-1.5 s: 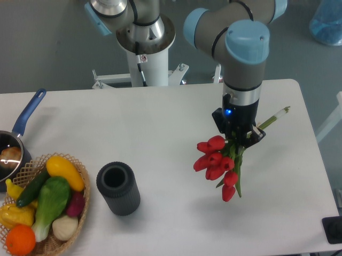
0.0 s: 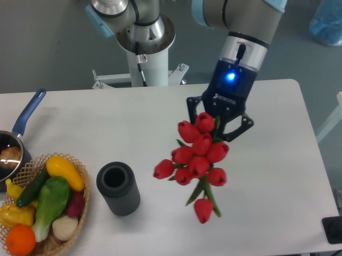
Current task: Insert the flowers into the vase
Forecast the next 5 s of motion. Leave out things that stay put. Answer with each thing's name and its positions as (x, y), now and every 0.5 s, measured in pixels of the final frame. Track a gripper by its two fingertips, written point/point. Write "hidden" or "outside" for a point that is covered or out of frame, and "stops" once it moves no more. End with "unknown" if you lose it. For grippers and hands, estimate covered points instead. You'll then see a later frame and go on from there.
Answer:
red tulip bouquet: (198, 159) (151, 153) (126, 149) (114, 148) (109, 152) (110, 160) (105, 171) (101, 179) (97, 185) (101, 179) (105, 174)
gripper: (202, 155)/(202, 155) (149, 152)/(149, 152) (126, 150)/(126, 150) (111, 147)/(111, 147) (107, 149)/(107, 149) (113, 161)/(113, 161) (109, 168)/(109, 168) (99, 178)/(99, 177) (102, 181)/(101, 180) (107, 183)/(102, 175) (123, 190)/(101, 159)

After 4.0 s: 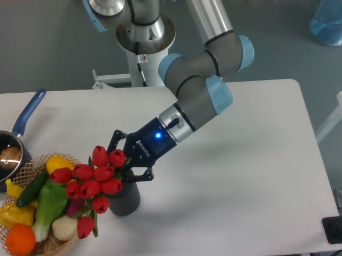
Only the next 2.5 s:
red tulip bouquet: (97, 185) (101, 179) (105, 174) stops
gripper: (102, 181)/(101, 180) (107, 183)/(102, 175) (123, 190)/(101, 159) (135, 185)/(114, 156) (153, 180)/(130, 155) (204, 166)/(174, 147)

